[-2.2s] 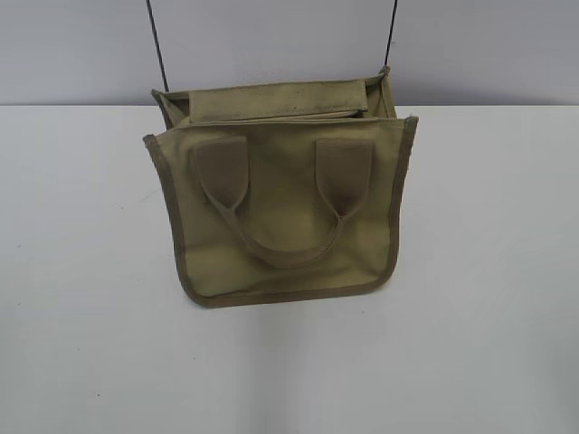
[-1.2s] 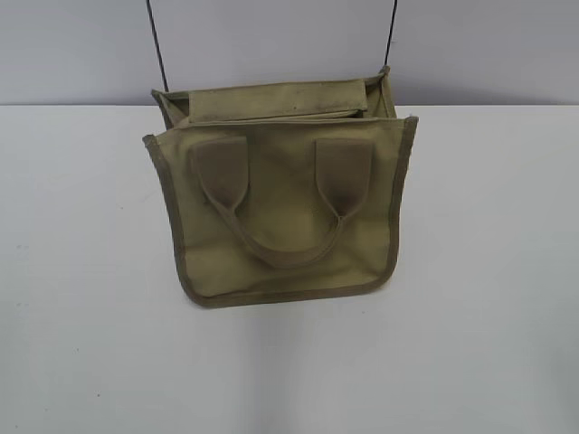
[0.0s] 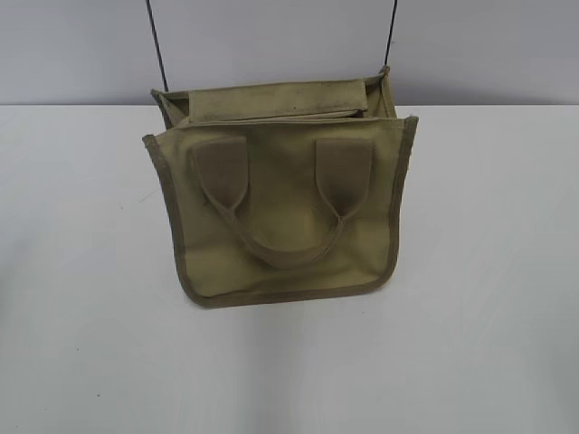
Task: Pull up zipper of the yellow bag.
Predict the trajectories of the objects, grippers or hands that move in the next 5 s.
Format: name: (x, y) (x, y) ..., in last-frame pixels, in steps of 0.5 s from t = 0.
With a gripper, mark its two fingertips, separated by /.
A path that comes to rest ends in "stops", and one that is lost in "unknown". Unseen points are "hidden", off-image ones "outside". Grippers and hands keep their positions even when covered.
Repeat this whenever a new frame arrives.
robot's left gripper: outside (8, 181)/(46, 190) (131, 186)/(155, 199) (175, 195)/(194, 208) (193, 195)/(203, 201) (184, 199)/(185, 200) (159, 172)/(159, 172) (150, 158)/(151, 158) (139, 154)/(139, 154) (130, 151)/(131, 151) (131, 150)/(131, 151)
robot's right gripper: outside outside outside outside outside outside outside outside outside (293, 80)/(358, 75) (87, 73)/(136, 76)

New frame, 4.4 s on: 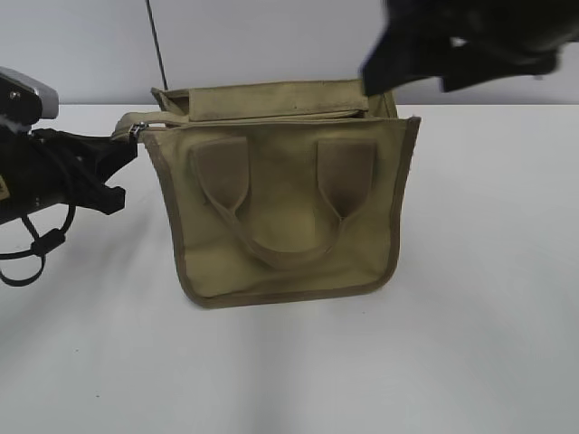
robot's left gripper: (129, 151)/(129, 151) (131, 150)/(131, 151) (130, 148)/(131, 148) (131, 144)/(132, 144) (129, 133)/(130, 134) (130, 134)/(130, 134) (132, 132)/(133, 132) (123, 145)/(123, 145) (124, 153)/(124, 153) (114, 153)/(114, 154) (114, 154)/(114, 154)
robot's right gripper: (337, 87)/(402, 82) (96, 61)/(147, 63) (89, 131)/(132, 132) (115, 145)/(154, 147) (124, 143)/(161, 148) (145, 143)/(152, 144) (127, 139)/(134, 140) (153, 112)/(159, 114) (161, 105)/(167, 108) (166, 120)/(172, 122) (169, 111)/(175, 114)

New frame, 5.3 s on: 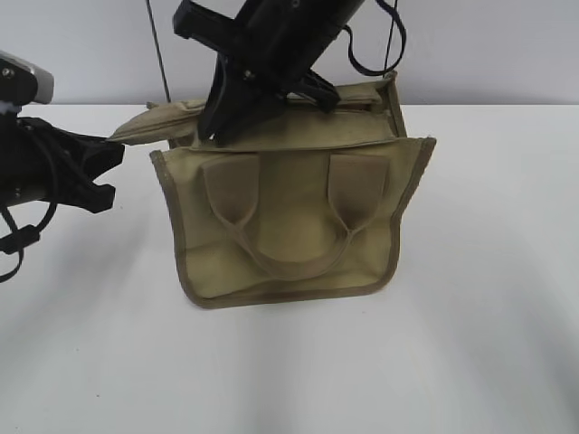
robot's left gripper: (113, 154)/(113, 155) (106, 160)/(106, 160) (105, 159)/(105, 160) (105, 159)/(105, 159) (85, 171)/(103, 179) (36, 285)/(74, 295) outside/(35, 221) outside stops
robot's right gripper: (211, 131)/(217, 133) (264, 115)/(270, 118) (316, 100)/(321, 101) (376, 125)/(381, 126) (370, 110)/(399, 118) (388, 81)/(440, 63) (533, 118)/outside outside stops

